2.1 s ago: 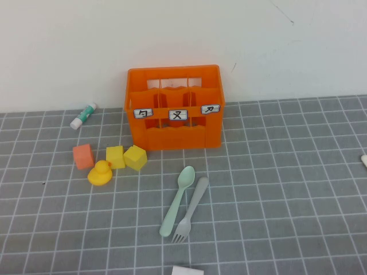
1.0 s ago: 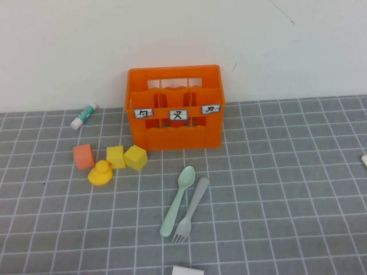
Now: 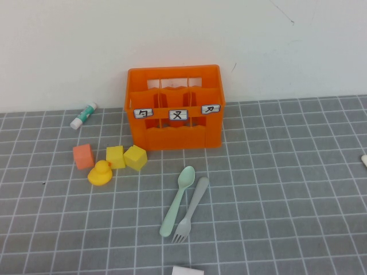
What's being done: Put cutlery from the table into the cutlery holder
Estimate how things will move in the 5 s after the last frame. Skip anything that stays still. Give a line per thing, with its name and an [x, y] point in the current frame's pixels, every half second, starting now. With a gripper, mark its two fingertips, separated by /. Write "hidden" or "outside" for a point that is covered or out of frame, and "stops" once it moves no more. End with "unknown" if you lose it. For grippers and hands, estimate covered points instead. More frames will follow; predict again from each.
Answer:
grey plastic fork: [191, 211] [191, 211] [191, 211] [191, 211] [191, 211] [191, 211] [191, 211] [191, 211] [191, 211] [199, 214] [207, 212]
robot's right gripper: outside outside outside outside [281, 211]/[281, 211] [235, 199]/[235, 199] [192, 202]/[193, 202] [179, 197]/[198, 196] [190, 184]/[209, 184] [190, 199]/[207, 198] [199, 212]/[207, 210]

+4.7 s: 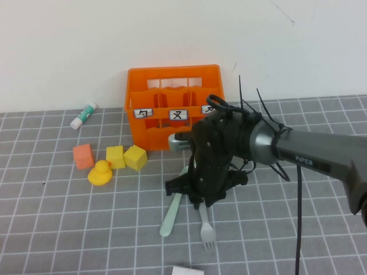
grey plastic fork: [204, 217] [209, 209] [160, 109] [164, 83] [167, 72] [168, 93] [168, 117] stops
robot's right gripper: [196, 204]/[204, 203] [196, 195]/[204, 191] [155, 96]/[164, 92] [171, 47]/[180, 43] [160, 62]/[168, 58] [160, 66]/[176, 59] [177, 76]/[186, 71] [265, 170]/[265, 170] [295, 222]/[295, 222] [311, 227]/[311, 227] outside

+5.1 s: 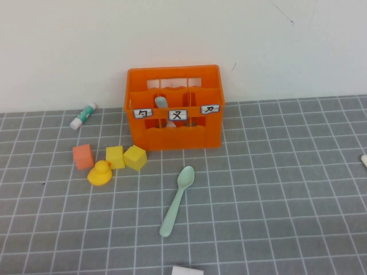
robot's left gripper: outside outside outside outside outside outside [6, 220]/[6, 220] [55, 136]/[55, 136] [132, 170]/[133, 171] [160, 185]/[180, 198] [174, 182]/[192, 192]

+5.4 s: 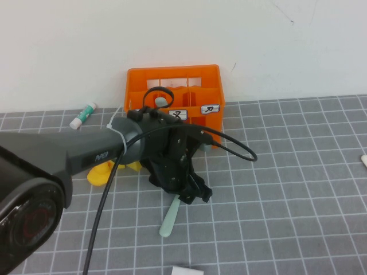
mint green spoon: [177, 201] [171, 176] [171, 105] [125, 41] [134, 61] [143, 101] stops
robot's left gripper: [173, 191]/[191, 200] [174, 173]/[179, 176] [173, 98]/[178, 100] [123, 36]/[129, 36] [132, 55]/[137, 55] [127, 66]/[142, 63] [127, 35]/[128, 35] [54, 118]/[54, 118] outside outside outside

